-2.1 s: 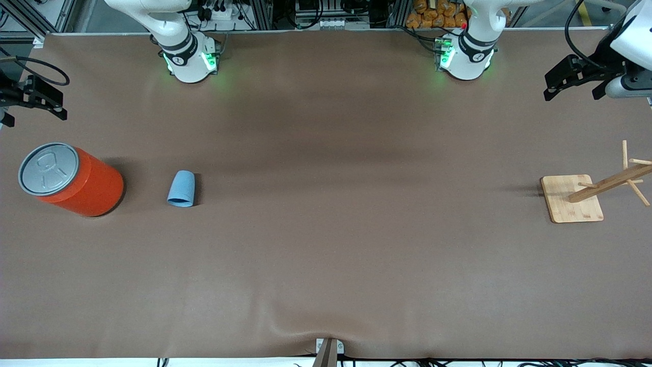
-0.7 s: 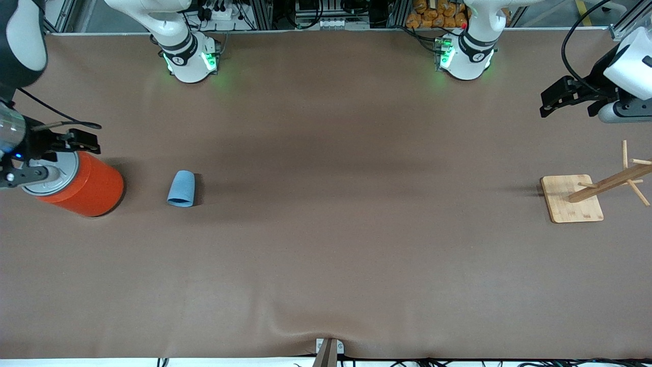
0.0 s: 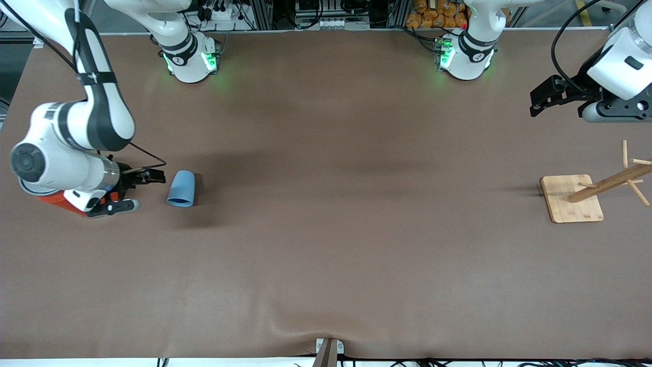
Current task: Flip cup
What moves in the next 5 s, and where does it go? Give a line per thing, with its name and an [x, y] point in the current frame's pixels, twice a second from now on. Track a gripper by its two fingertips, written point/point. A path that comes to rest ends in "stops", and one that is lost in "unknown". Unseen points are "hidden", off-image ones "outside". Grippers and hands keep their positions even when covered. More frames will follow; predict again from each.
blue cup: [181, 189] [182, 189] [188, 191] [195, 193] [205, 195] [279, 195] [333, 188] [353, 176] [358, 174] stops
robot's left gripper: [533, 113]/[577, 114] [527, 118]/[570, 118] [528, 118]/[571, 118] [535, 127]/[578, 127] [540, 130]/[584, 130] [545, 132]/[589, 132] [542, 134]/[586, 134] [544, 135]/[587, 134] [543, 136]/[586, 136] [531, 146]/[572, 146] [513, 150]/[551, 152]
robot's right gripper: [134, 185]/[162, 180] [156, 186]/[182, 182] [166, 189]/[191, 185] [172, 191]/[192, 188] [190, 197]/[211, 190] [262, 197]/[282, 181] [324, 200]/[333, 179] [358, 184]/[361, 165] stops

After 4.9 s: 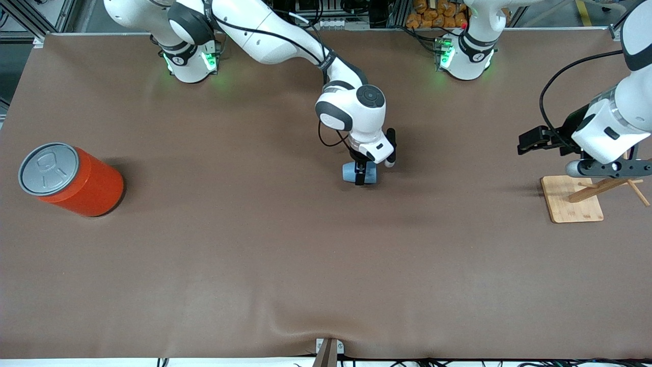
robot's left gripper: [519, 151]/[558, 152] [495, 154]/[530, 157] [469, 168]/[500, 173] [459, 173]/[488, 180] [434, 180]/[460, 188] [414, 183]/[436, 191] [400, 175]/[418, 180] [395, 163]/[408, 169] [387, 164]/[396, 168] [377, 165]/[383, 167] [369, 169]/[374, 170]
robot's right gripper: [358, 185]/[359, 163] [358, 185]/[359, 163] [361, 185]/[362, 162] [352, 185]/[357, 161] [245, 237]/[271, 209] [119, 248]/[157, 226] [61, 192]/[100, 192] [47, 148]/[83, 153] [30, 140]/[72, 144] stops

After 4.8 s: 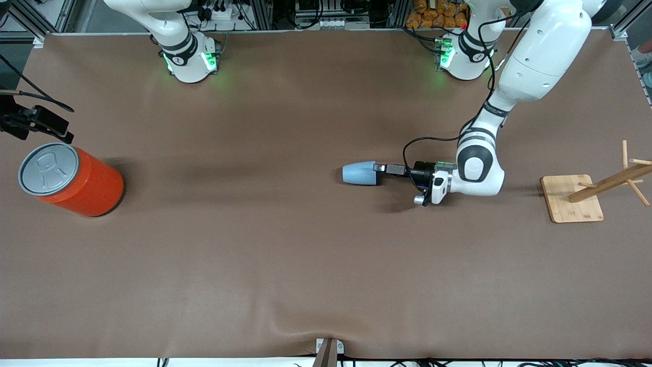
blue cup: [360, 173] [360, 174] [363, 180] [366, 187] [411, 200] [455, 214] [492, 225] stops
robot's left gripper: [373, 167]/[378, 169] [361, 170]/[366, 171] [360, 172]/[362, 172] [367, 186]/[368, 186] [402, 206]/[403, 206] [449, 217]/[451, 217] [485, 225]/[487, 225] [485, 226]/[488, 226] [484, 232]/[505, 231] [522, 212]/[558, 212] [552, 152]/[593, 153]

